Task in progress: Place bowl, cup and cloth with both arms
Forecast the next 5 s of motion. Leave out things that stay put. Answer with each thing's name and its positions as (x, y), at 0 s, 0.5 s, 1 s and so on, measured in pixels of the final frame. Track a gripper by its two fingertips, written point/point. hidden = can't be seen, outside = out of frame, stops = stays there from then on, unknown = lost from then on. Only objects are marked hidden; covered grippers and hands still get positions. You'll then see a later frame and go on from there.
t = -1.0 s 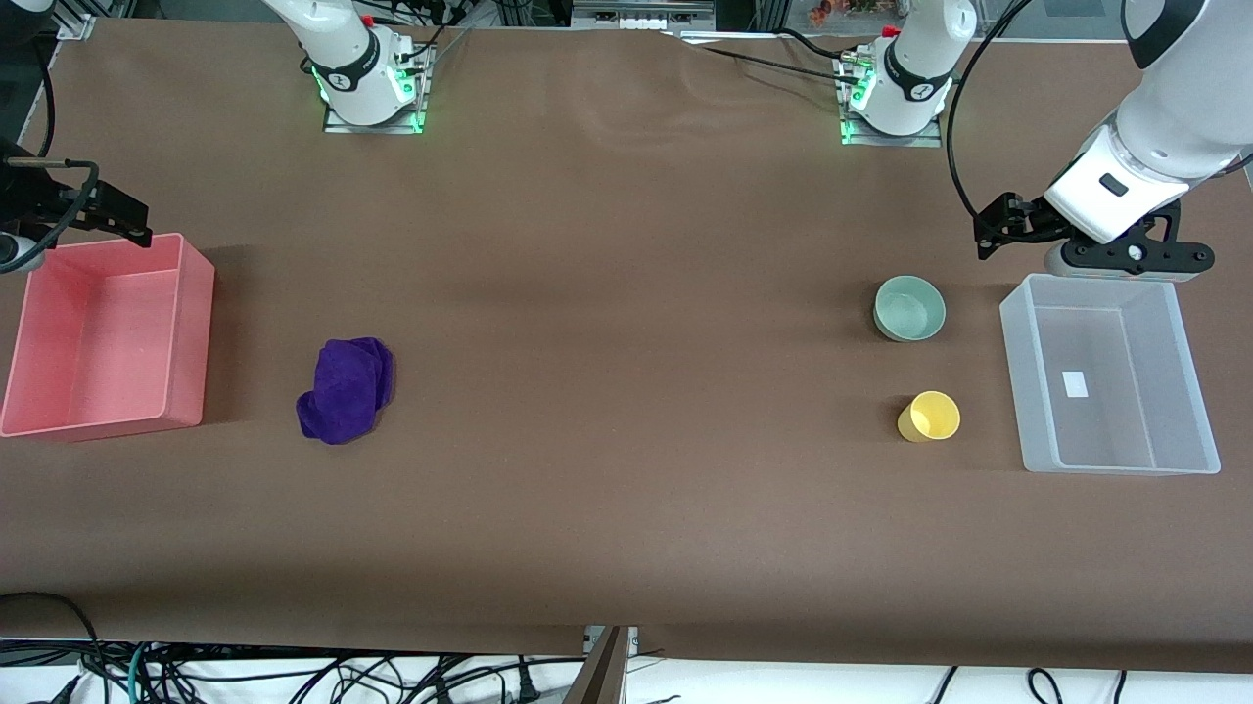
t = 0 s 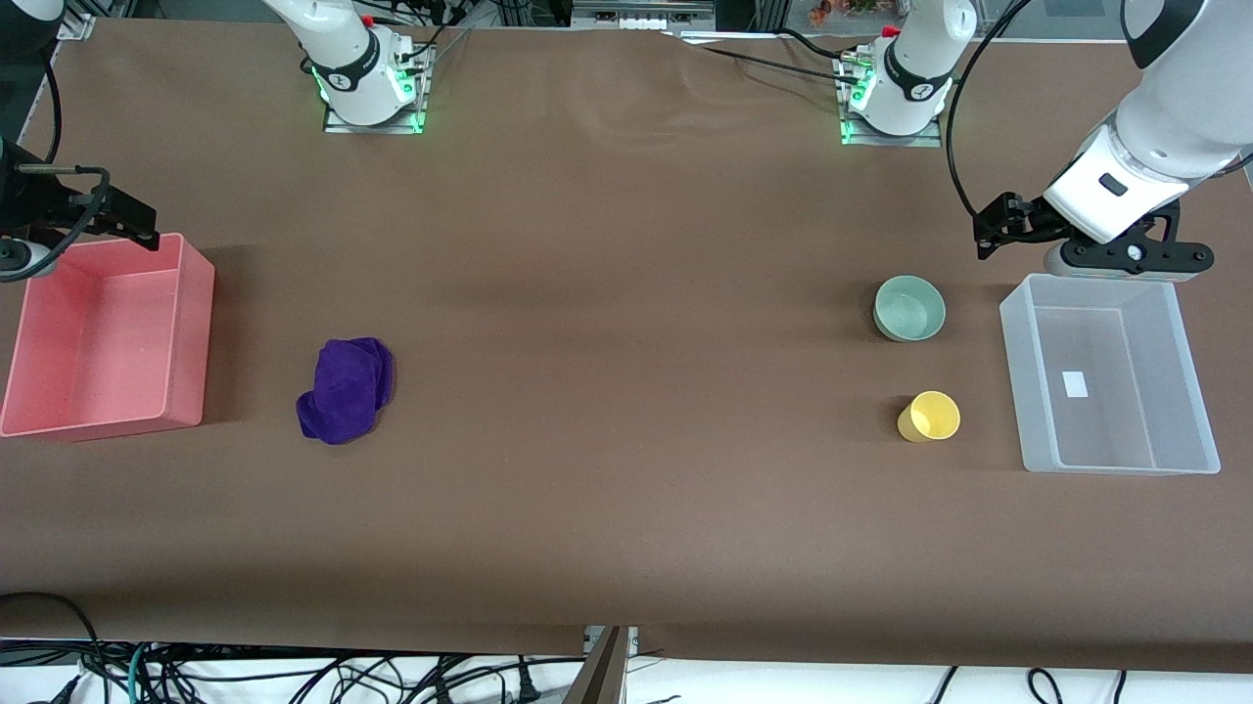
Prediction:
purple cloth: (345, 389) (345, 389) (345, 389) (345, 389) (345, 389) (344, 389) (343, 390) (341, 392) (339, 393) (187, 312) (72, 302)
green bowl: (908, 307) (908, 307) (908, 307) (908, 307) (908, 307) (908, 307) (910, 308) (911, 308) (912, 309) (952, 311) (1091, 331)
robot's left gripper: (983, 252)/(1060, 256) (983, 252)/(1060, 256) (983, 251)/(1060, 255) (983, 251)/(1060, 255) (979, 237)/(1053, 247) (949, 269)/(1011, 287) (924, 290)/(977, 312) (929, 316)/(963, 338) (935, 325)/(942, 330) (980, 332)/(982, 333) (1129, 351)/(1131, 353)
robot's right gripper: (66, 244)/(152, 243) (66, 244)/(152, 243) (68, 246)/(153, 244) (77, 249)/(160, 247) (145, 290)/(218, 283) (237, 358)/(299, 349) (293, 374)/(346, 368) (317, 369)/(349, 365) (318, 374)/(320, 374) (150, 304)/(153, 303) (33, 285)/(36, 285)

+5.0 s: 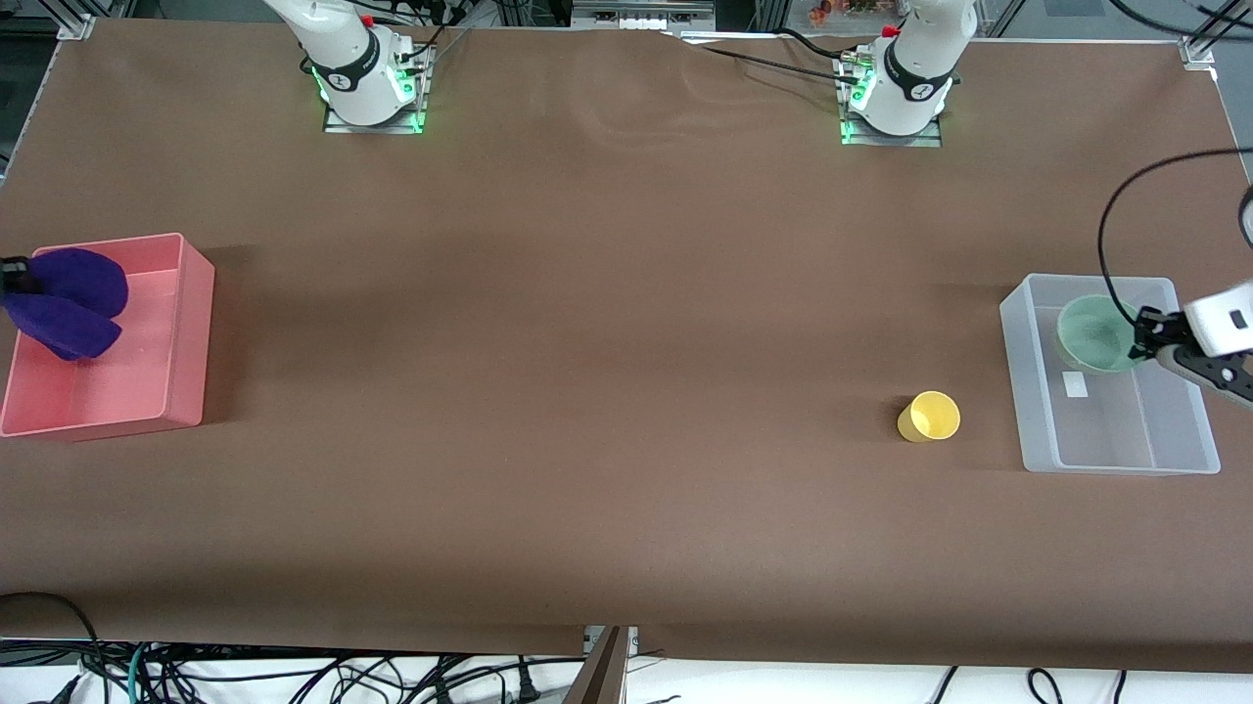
purple cloth: (67, 301) (117, 317) (143, 332) stops
green bowl: (1098, 332) (1077, 362) stops
yellow cup: (930, 417) (930, 417) (930, 417) (931, 416) (945, 410) (958, 405) (985, 391) (1042, 362) (1082, 341) stops
robot's left gripper: (1132, 353)/(1134, 354) (1103, 380)/(1105, 382) (1112, 367)/(1149, 390) (981, 380)/(1039, 397) (933, 417)/(977, 427) (947, 423)/(952, 424) (1025, 383)/(1027, 383) (1139, 351)/(1142, 352) (1099, 349)/(1103, 350) (1108, 338)/(1147, 355) (1053, 301)/(1125, 323)
robot's right gripper: (37, 286)/(40, 286) (86, 302)/(91, 301) (33, 307)/(77, 297) (59, 313)/(129, 301) (106, 297)/(183, 280) (59, 273)/(144, 263) (77, 265)/(156, 262) stops

